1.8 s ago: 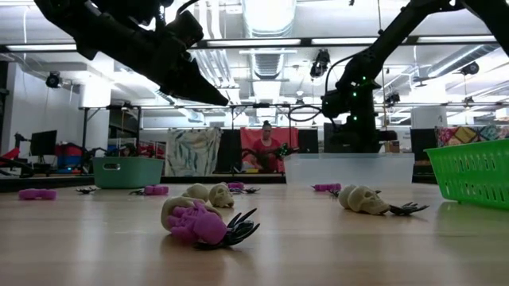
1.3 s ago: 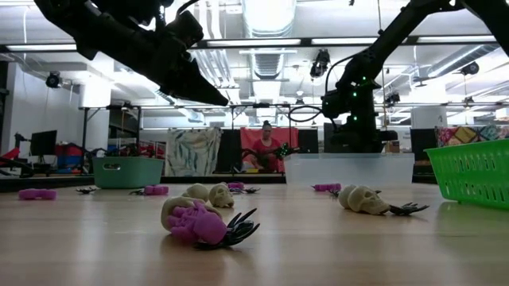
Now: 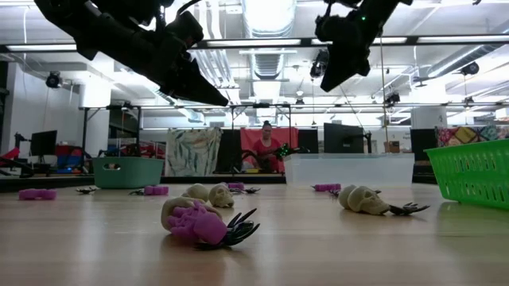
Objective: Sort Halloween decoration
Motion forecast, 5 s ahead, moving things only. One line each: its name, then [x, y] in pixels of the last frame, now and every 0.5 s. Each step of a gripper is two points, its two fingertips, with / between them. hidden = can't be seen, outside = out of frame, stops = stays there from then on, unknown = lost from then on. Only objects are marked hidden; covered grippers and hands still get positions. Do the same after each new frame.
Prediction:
purple toy skeleton: [156, 191] [156, 191] [156, 191] [156, 191] [156, 191] [156, 191] [156, 191] [156, 191] [156, 191] [156, 191] [161, 176]
robot's left gripper: [226, 103]/[226, 103] [226, 103]/[226, 103] [180, 148]/[180, 148] [148, 165]/[148, 165] [157, 158]/[154, 161] [157, 169]/[154, 172] [154, 180]/[150, 184] [157, 179]/[155, 183] [159, 188]/[157, 193] [159, 192]/[157, 196] [160, 189]/[159, 190]
robot's right gripper: [322, 88]/[324, 90] [314, 88]/[314, 91] [305, 80]/[304, 84] [305, 85]/[304, 88] [303, 90]/[302, 92] stops

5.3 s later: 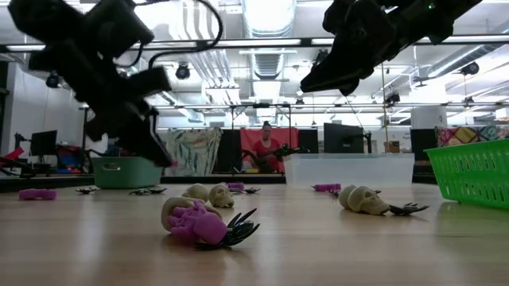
purple toy skeleton: [166, 162] [164, 126] [154, 123] [143, 133] hidden hidden hidden hidden hidden hidden hidden
robot's left gripper: [170, 163]/[169, 164] [170, 119]/[170, 120] [152, 128]/[153, 129] [138, 142]/[139, 143] [129, 163]/[131, 163] [126, 171]/[128, 172] [125, 170]/[128, 172] [125, 170]/[128, 172] [124, 169]/[130, 173] [130, 150]/[137, 153] [176, 103]/[181, 97]
robot's right gripper: [301, 87]/[301, 90] [299, 83]/[299, 87] [291, 68]/[291, 72] [281, 59]/[282, 62] [282, 67]/[284, 69] [284, 71]/[285, 72] stops

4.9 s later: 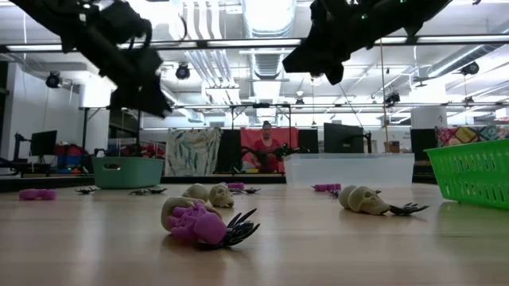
robot's left gripper: [167, 115]/[173, 111] [203, 68]/[204, 58] [216, 65]/[216, 54] [222, 72]/[222, 61] stops
robot's right gripper: [283, 66]/[284, 70] [306, 98]/[308, 102] [360, 136]/[360, 137] [371, 140]/[372, 141] [367, 162]/[369, 162] [372, 188]/[374, 184] [369, 199]/[370, 194] [368, 199]/[368, 195] [369, 198]/[369, 197] [363, 189]/[363, 189] [364, 184]/[364, 184]

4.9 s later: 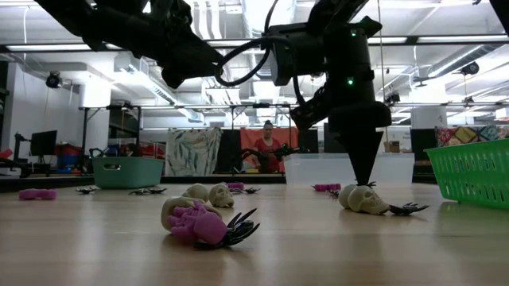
black toy spider: [363, 188] [360, 180] [354, 163] [341, 134] [338, 143] hidden hidden hidden hidden hidden hidden
robot's left gripper: [222, 71]/[222, 61] [222, 72]/[222, 61] [222, 72]/[222, 61] [222, 71]/[222, 61] [222, 71]/[222, 60] [222, 71]/[222, 61] [222, 73]/[223, 65] [222, 73]/[223, 65] [220, 78]/[221, 69] [217, 78]/[216, 69] [208, 87]/[201, 78]
robot's right gripper: [364, 185]/[364, 185] [363, 183]/[363, 183] [355, 155]/[355, 155] [340, 130]/[340, 130] [335, 152]/[335, 152] [349, 166]/[349, 166] [345, 173]/[346, 173] [344, 172]/[347, 170] [340, 141]/[343, 140] [322, 99]/[324, 100] [311, 90]/[311, 91]

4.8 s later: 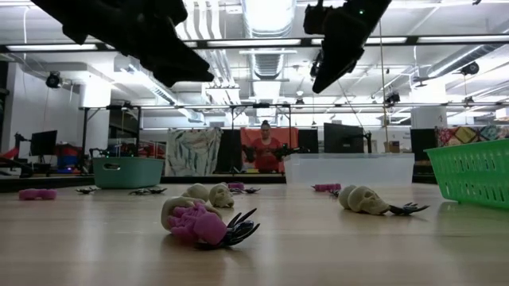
beige toy skull: [196, 195] [196, 195] [196, 195] [196, 195] [196, 195] [196, 195] [196, 195] [196, 195] [196, 195] [206, 122] [203, 71]
robot's left gripper: [211, 79]/[207, 71] [201, 105]/[192, 96] [196, 154]/[184, 150] [197, 176]/[184, 175] [198, 179]/[185, 180] [193, 185]/[180, 185] [197, 181]/[185, 182] [201, 201]/[189, 203] [197, 204]/[192, 204] [207, 138]/[205, 138] [212, 51]/[211, 46]
robot's right gripper: [314, 91]/[315, 92] [315, 90]/[314, 91] [321, 64]/[318, 68] [314, 46]/[311, 50] [314, 46]/[311, 50] [314, 46]/[311, 50] [314, 46]/[311, 50] [316, 50]/[313, 54] [316, 51]/[313, 55] [302, 51]/[299, 54] [256, 49]/[253, 48]

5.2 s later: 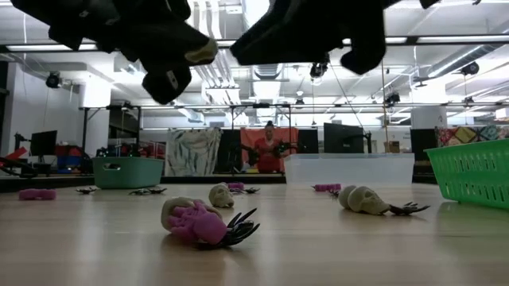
beige toy skull: [200, 52] [197, 81] [201, 69] [198, 73] [200, 78] [207, 80] [278, 33] [386, 26] [452, 60] [472, 76] hidden
robot's left gripper: [207, 55]/[205, 49] [204, 83]/[201, 77] [209, 70]/[207, 63] [213, 76]/[205, 56] [214, 83]/[211, 73] [212, 96]/[210, 92] [287, 17]/[286, 12] outside [488, 41]/[492, 38] [491, 78]/[507, 63] [465, 24]/[479, 1]
robot's right gripper: [236, 60]/[231, 53] [212, 79]/[204, 68] [206, 82]/[198, 70] [204, 79]/[202, 76] [204, 80]/[204, 80] [227, 94]/[227, 94] [331, 70]/[331, 70] [359, 16]/[359, 16] [361, 21]/[361, 21] [359, 22]/[359, 22] [357, 16]/[357, 16]

